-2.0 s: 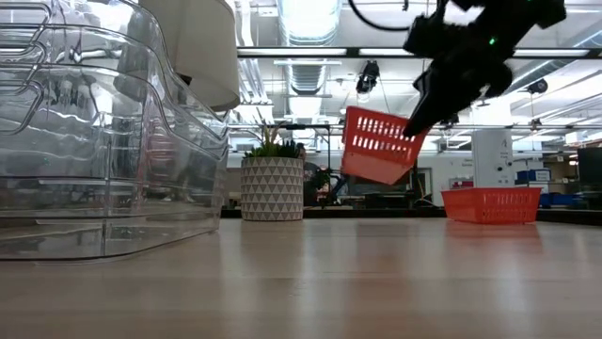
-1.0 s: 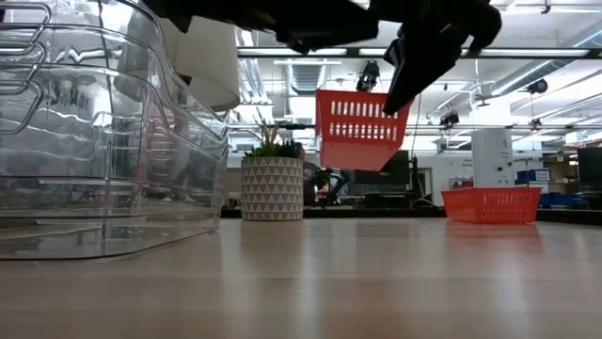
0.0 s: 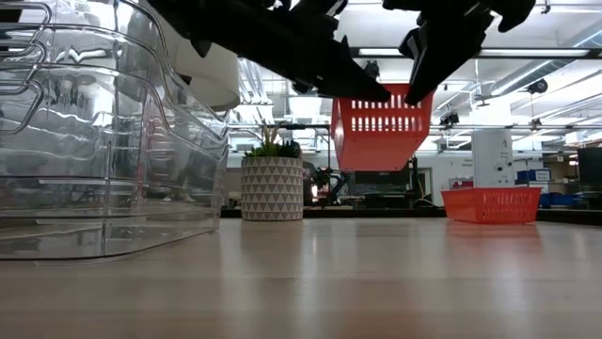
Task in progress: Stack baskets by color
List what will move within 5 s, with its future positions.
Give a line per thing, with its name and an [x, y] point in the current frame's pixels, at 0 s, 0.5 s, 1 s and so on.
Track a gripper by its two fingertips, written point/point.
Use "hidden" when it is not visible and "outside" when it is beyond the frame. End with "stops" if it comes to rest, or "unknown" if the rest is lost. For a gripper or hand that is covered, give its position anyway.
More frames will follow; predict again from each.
red slotted plastic basket: [382, 125] [385, 126] [370, 99] [328, 30] hidden hidden hidden hidden hidden hidden hidden
robot's left gripper: [380, 99]/[386, 98] [382, 102]/[382, 102] [388, 82]/[388, 82] outside outside outside stops
robot's right gripper: [413, 99]/[413, 99] [409, 95]/[407, 95] [428, 29]/[419, 40] [439, 1]/[430, 11] [437, 1]/[430, 9] [430, 11]/[424, 18] [421, 16]/[416, 22] stops

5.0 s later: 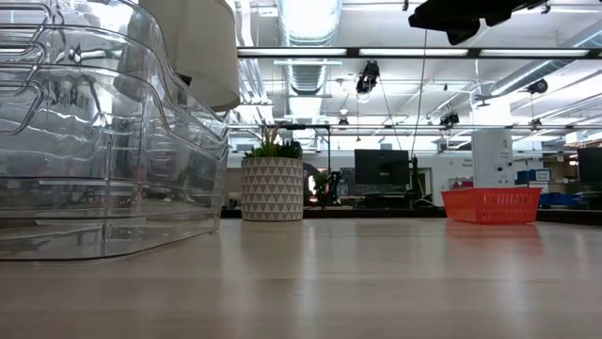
red slotted plastic basket: [491, 204] [491, 204] [491, 204] [491, 204] [491, 204] [491, 204] [494, 204] [481, 191] [451, 164] [429, 145] [427, 160]
robot's left gripper: outside outside outside outside outside outside outside outside outside outside [351, 6]/[350, 3]
robot's right gripper: [421, 14]/[416, 20] [430, 29]/[427, 33] [453, 113]/[453, 113] [483, 125]/[483, 126] [492, 154]/[493, 153] [498, 176]/[491, 170] [500, 190]/[497, 186] [486, 180]/[486, 180] [446, 141]/[446, 141] [436, 120]/[436, 120] [434, 137]/[434, 137]

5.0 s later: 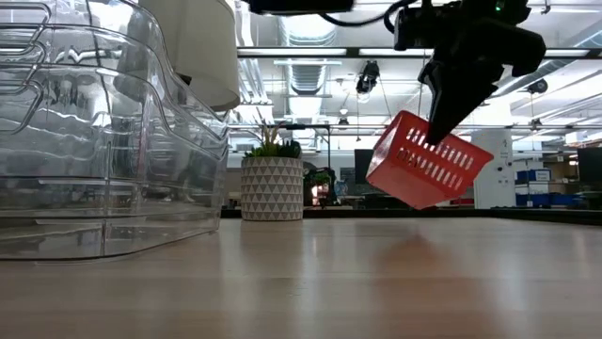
red slotted plastic basket: [427, 160] [421, 146] [426, 143] [431, 140] [433, 137] [423, 132] [412, 128] [398, 119] [404, 67] [352, 19] [331, 0]
robot's left gripper: [351, 6]/[350, 3] [382, 40]/[384, 39] [390, 26]/[389, 22] [399, 36]/[392, 35] [411, 69]/[408, 70] [412, 73]/[403, 72] [407, 88]/[400, 86] [405, 80]/[405, 80] [406, 22]/[406, 22] outside outside
robot's right gripper: [434, 137]/[434, 137] [432, 117]/[432, 117] [462, 109]/[461, 109] [487, 109]/[487, 109] [457, 104]/[457, 104] [466, 102]/[466, 102] [463, 98]/[462, 98] [464, 89]/[450, 92] outside outside outside

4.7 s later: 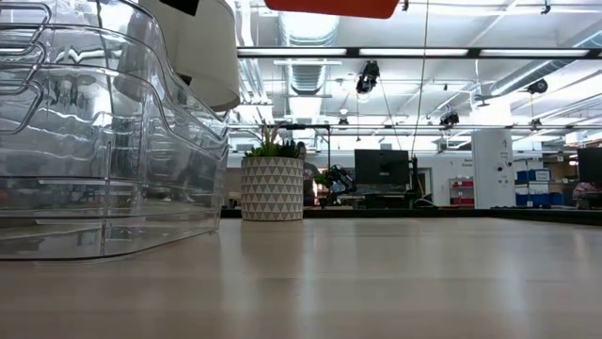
red slotted plastic basket: [332, 0] [330, 0] [328, 0] [332, 0] [367, 8] [389, 32] [388, 37] [384, 26] [380, 15] hidden hidden
robot's right gripper: outside outside outside outside outside [457, 19]/[457, 19] [456, 18]/[456, 18] [456, 14]/[452, 15] outside outside outside

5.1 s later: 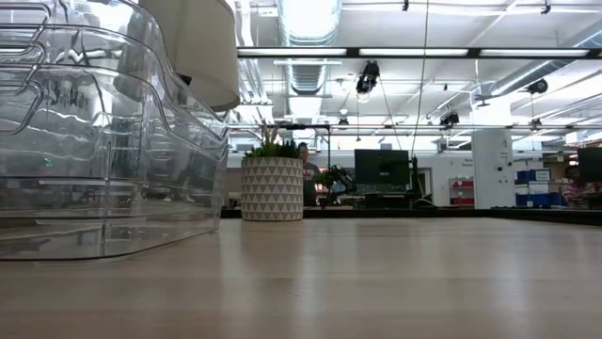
robot's left gripper: outside outside outside outside outside outside outside outside outside [157, 18]/[157, 18] [129, 40]/[129, 40]
robot's right gripper: outside outside outside outside outside outside outside outside outside [451, 27]/[451, 27] [483, 49]/[483, 49]

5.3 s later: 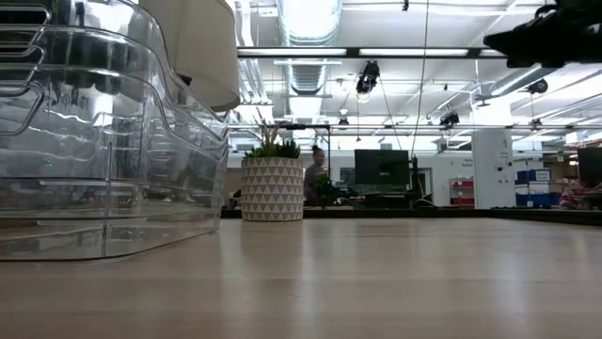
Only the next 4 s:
robot's left gripper: [142, 59]/[142, 59] [141, 60]/[141, 60] [144, 73]/[144, 73] [146, 85]/[146, 85] [146, 92]/[146, 92] stops
robot's right gripper: [480, 52]/[479, 52] [482, 56]/[482, 56] [473, 100]/[473, 100] stops

